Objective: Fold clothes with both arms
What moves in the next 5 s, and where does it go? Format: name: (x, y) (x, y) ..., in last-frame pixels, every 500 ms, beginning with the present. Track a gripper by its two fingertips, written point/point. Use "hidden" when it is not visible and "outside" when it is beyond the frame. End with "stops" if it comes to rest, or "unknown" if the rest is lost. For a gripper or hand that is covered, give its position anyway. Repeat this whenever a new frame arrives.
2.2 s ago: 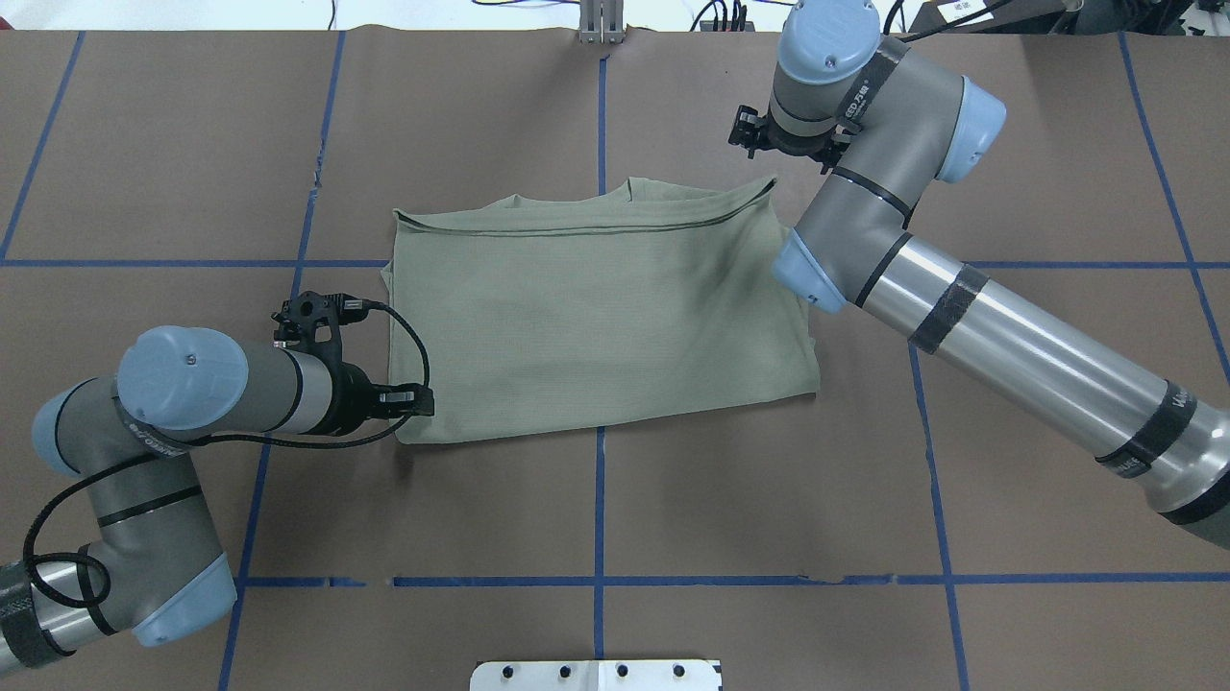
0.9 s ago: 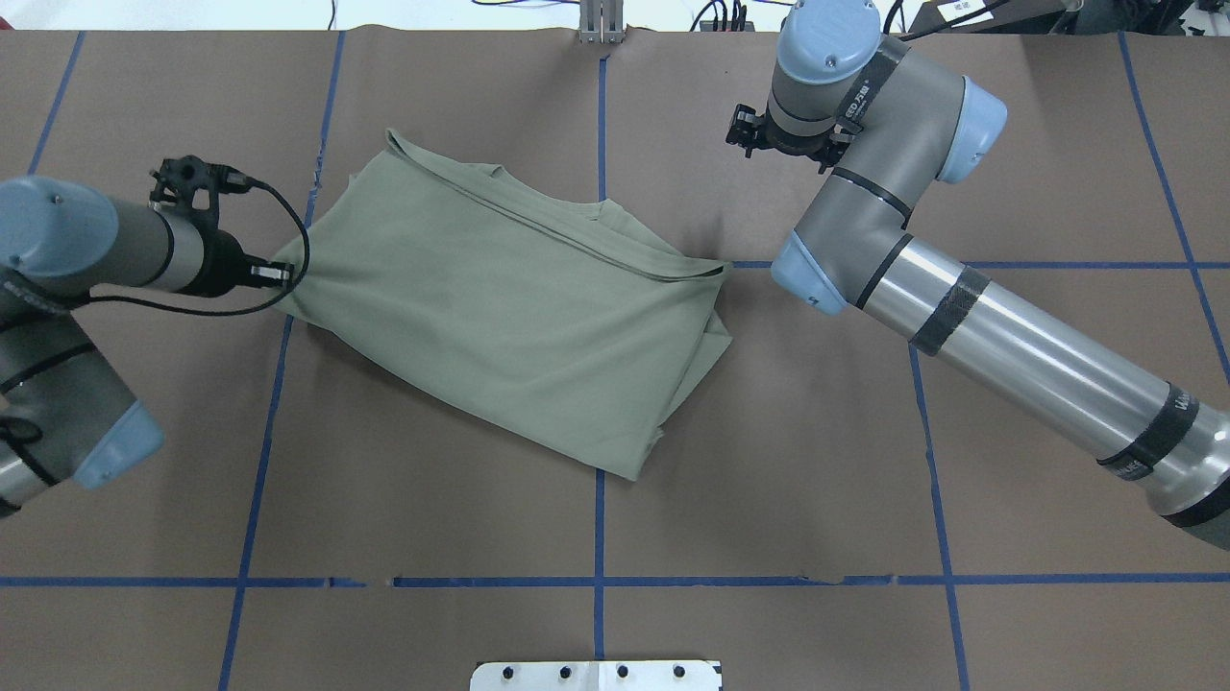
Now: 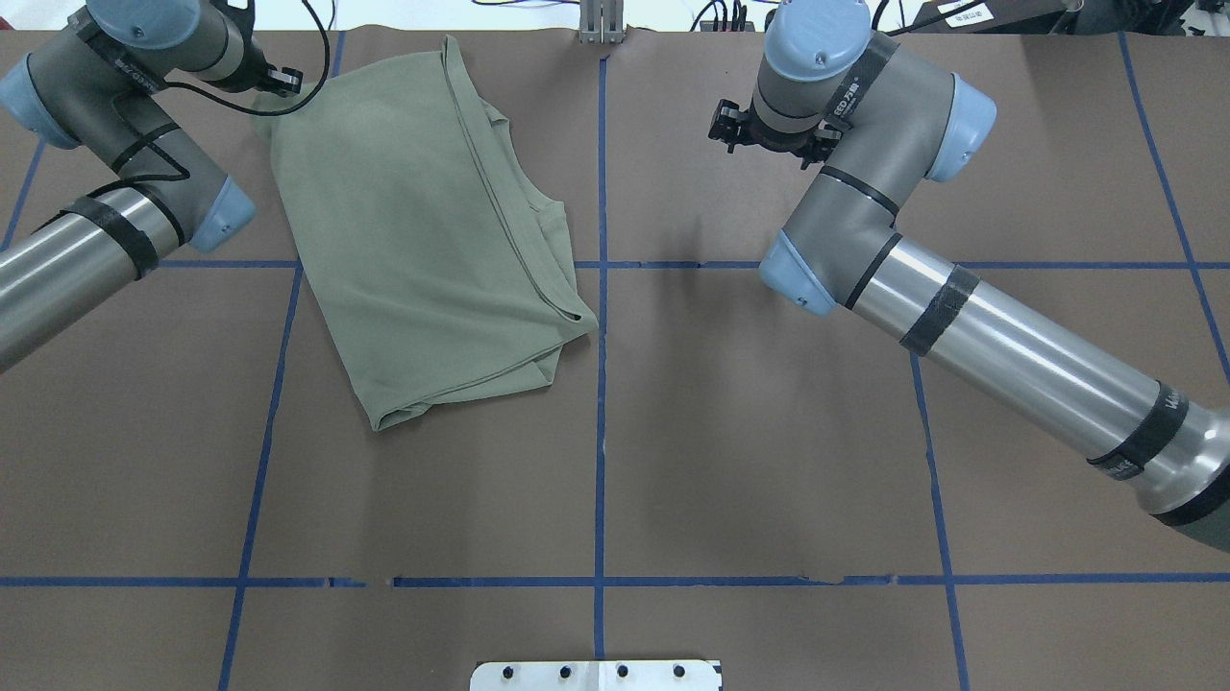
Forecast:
olive green shirt: (421, 238) (421, 238) (421, 238) (421, 238) (421, 238) (421, 238) (421, 238) (421, 240) (436, 251) (526, 288) (575, 312)
robot's left gripper: (268, 86)/(283, 90) (235, 84)/(297, 99) (227, 92)/(289, 106) (224, 95)/(286, 109) stops
robot's right gripper: (731, 147)/(797, 162) (622, 155)/(689, 170) (543, 188)/(608, 199) (524, 200)/(578, 207) (530, 211)/(578, 215) (535, 216)/(577, 219) (550, 217)/(560, 218) (546, 215)/(547, 215) (603, 268)/(604, 268) (669, 297)/(671, 297) (723, 338)/(725, 338)

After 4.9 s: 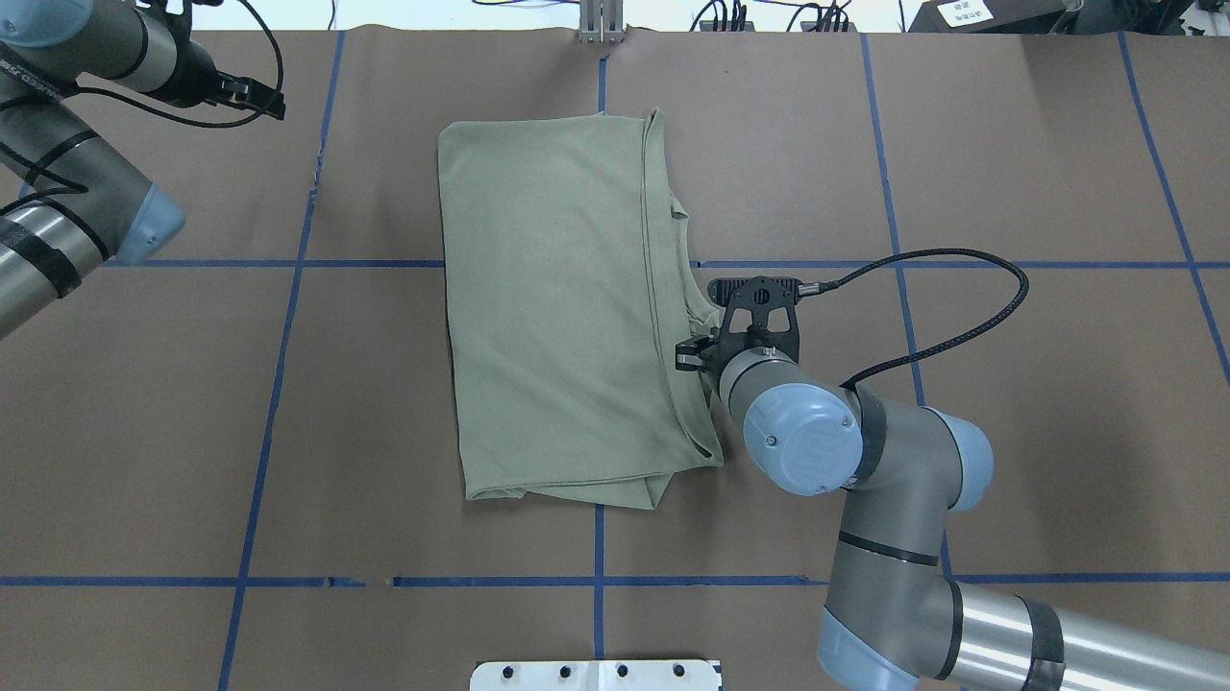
olive green shirt: (573, 311) (583, 316) (584, 317) (584, 317) (584, 317) (584, 317) (594, 317) (617, 319) stops
robot's left gripper: (221, 100)/(283, 114) (223, 102)/(284, 116) (224, 104)/(285, 118) (221, 108)/(282, 122) (218, 111)/(279, 125) (218, 111)/(279, 125) (218, 111)/(279, 125) (220, 111)/(281, 126) (221, 112)/(282, 127) (244, 121)/(303, 129) (330, 208)/(387, 198)
robot's right gripper: (715, 333)/(716, 333) (729, 341)/(741, 341) (675, 331)/(735, 327) (647, 375)/(719, 358) (660, 405)/(727, 379) (677, 424)/(742, 395) (710, 425)/(773, 393) (784, 400)/(846, 363) (823, 393)/(887, 355) (821, 355)/(888, 322) (761, 314)/(832, 301)

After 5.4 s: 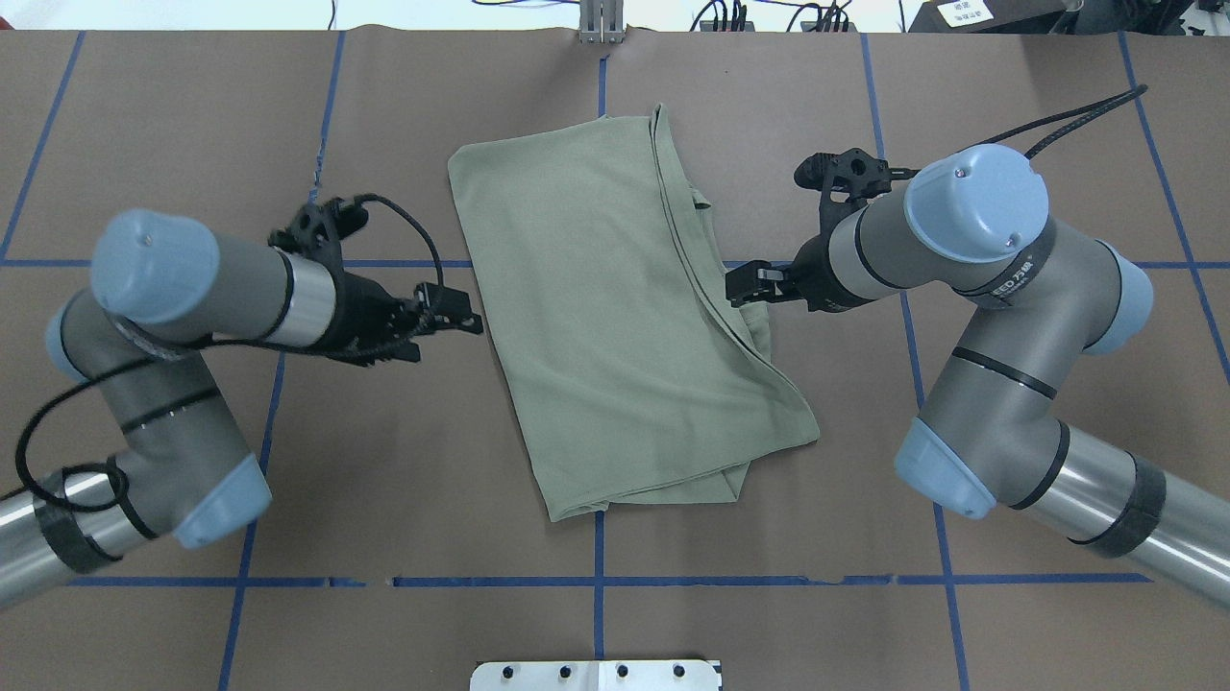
robot's left gripper: (420, 347)/(478, 322) (492, 465)/(554, 436) (521, 498)/(580, 469) (530, 499)/(587, 471) (540, 502)/(595, 475) (547, 508)/(597, 484) (567, 504)/(585, 495) (570, 496)/(572, 495) stops
robot's right gripper: (736, 299)/(806, 302) (732, 295)/(801, 301) (733, 295)/(803, 302) (736, 297)/(805, 303) (737, 297)/(806, 304) (739, 298)/(808, 305) (744, 302)/(813, 309) (729, 339)/(797, 371) (711, 425)/(775, 470) (705, 411)/(770, 450) (721, 391)/(786, 425)

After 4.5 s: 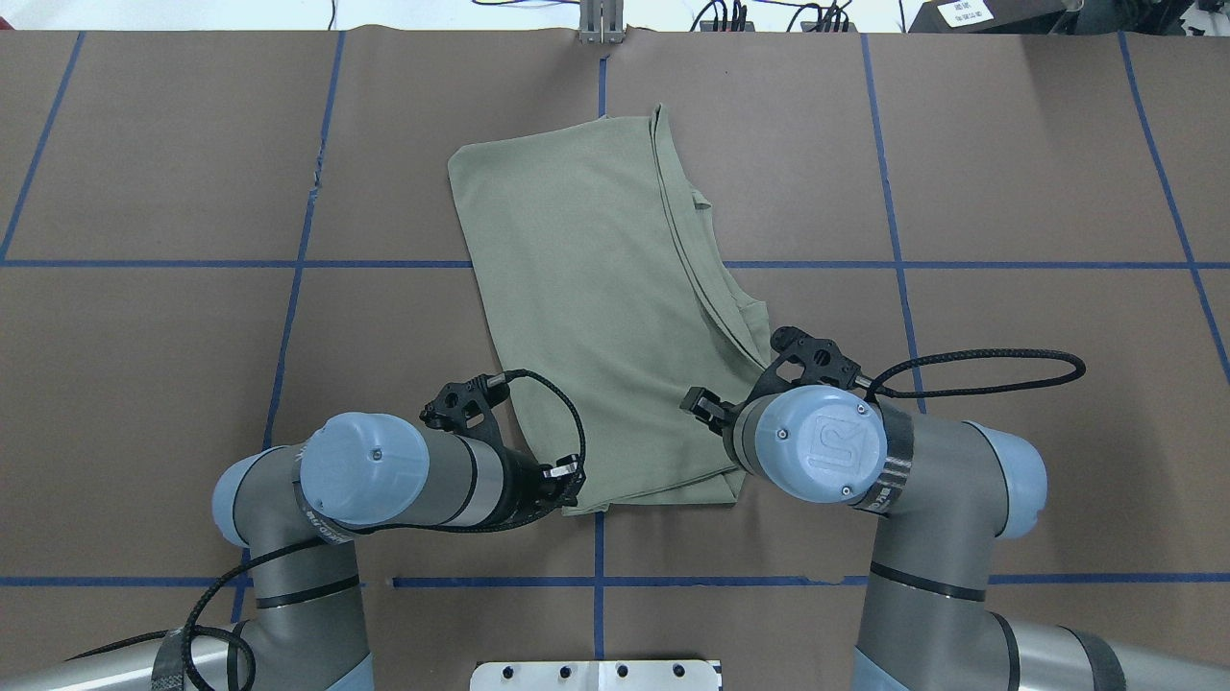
olive green shirt: (617, 319) (617, 319) (617, 319) (617, 319) (617, 319) (617, 319) (617, 326) (633, 397) (631, 403) (636, 353) (629, 342)
robot's left gripper: (572, 497)/(574, 496) (574, 498)/(575, 497) (575, 498)/(577, 497) (575, 497)/(577, 496) (576, 497)/(578, 496) (578, 497)/(580, 496) (576, 501)/(578, 500) (542, 536)/(544, 535) (538, 471)/(541, 471) (522, 317)/(524, 317) (511, 287)/(513, 286)
robot's right gripper: (705, 414)/(770, 453) (721, 391)/(785, 425) (727, 398)/(791, 431) (726, 399)/(785, 431) (730, 404)/(757, 422) (724, 405)/(739, 415) (727, 415)/(732, 419) (741, 495)/(747, 499) (737, 460)/(743, 464) (705, 324)/(710, 328) (684, 278)/(688, 281)

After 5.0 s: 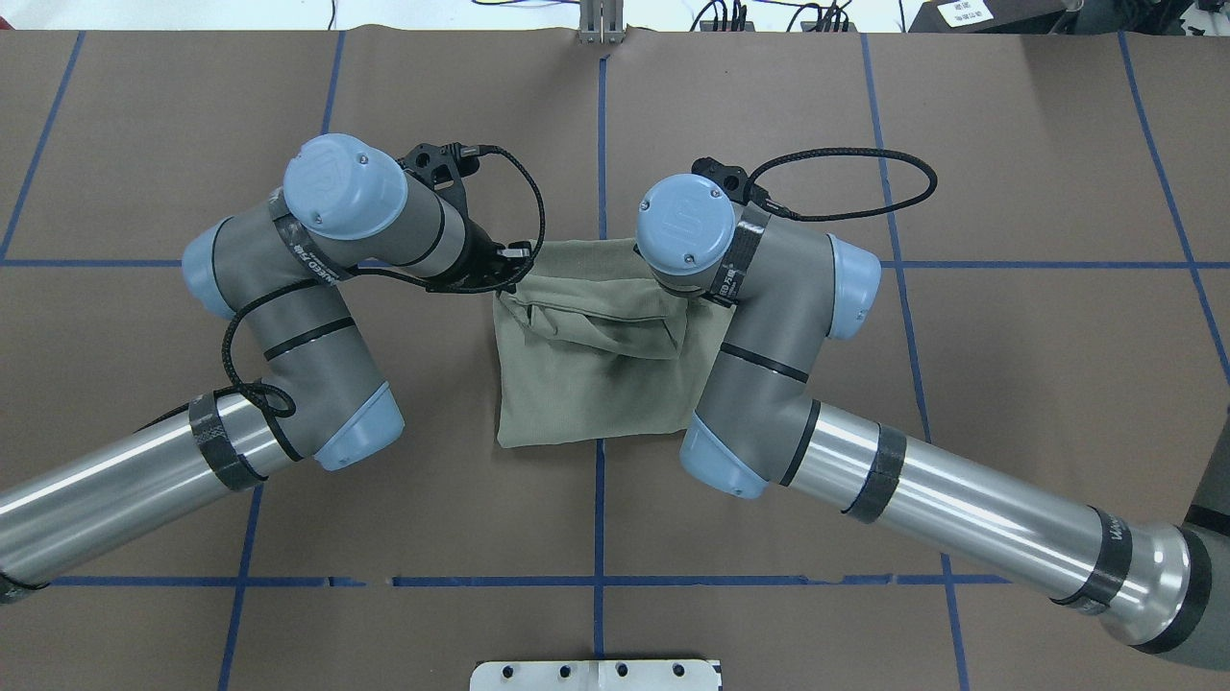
olive green shirt: (628, 342) (632, 338) (632, 338) (632, 338) (636, 331) (643, 317) (647, 311) stops
robot's left gripper: (511, 287)/(513, 286) (500, 285)/(521, 280) (420, 238)/(485, 233) (395, 228)/(459, 228) (394, 228)/(458, 228) (394, 228)/(458, 227) (399, 230)/(464, 225) (471, 285)/(537, 272) (522, 300)/(590, 289) (525, 322)/(592, 316) (521, 312)/(588, 304)
robot's right gripper: (684, 278)/(689, 281) (676, 258)/(704, 272) (642, 236)/(707, 262) (617, 329)/(686, 335) (637, 312)/(704, 310) (679, 228)/(744, 228) (699, 164)/(765, 166) (718, 130)/(787, 129) stops

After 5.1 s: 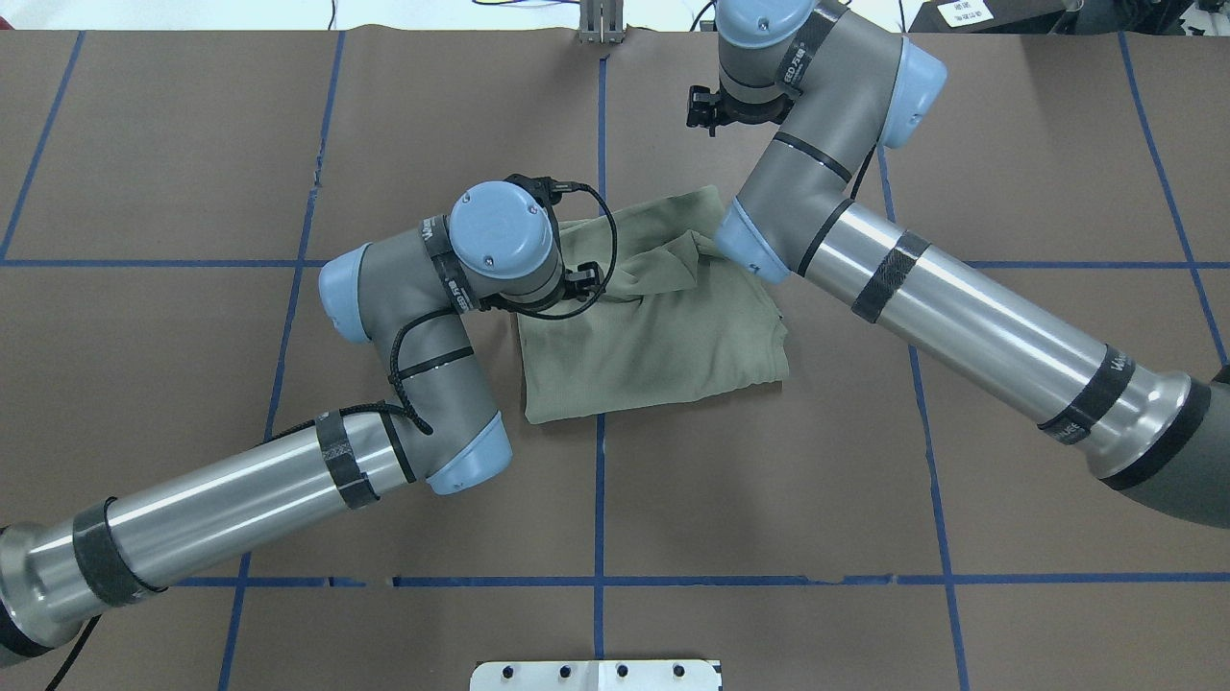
robot's left gripper: (512, 295)/(578, 285) (468, 219)/(530, 203) (424, 153)/(489, 140) (408, 153)/(473, 142) (407, 154)/(472, 143) (404, 156)/(470, 145) (402, 158)/(467, 147) (401, 158)/(466, 147) (398, 161)/(464, 151) (284, 126)/(354, 137) outside/(68, 89)
robot's right gripper: (716, 129)/(784, 128) (716, 131)/(785, 130) (672, 179)/(741, 182) (641, 249)/(702, 261) (649, 255)/(691, 270) (659, 262)/(682, 273) (677, 231)/(678, 232) (685, 193)/(687, 194) (679, 155)/(722, 165) (765, 105)/(840, 105) (1011, 99)/(1087, 81)

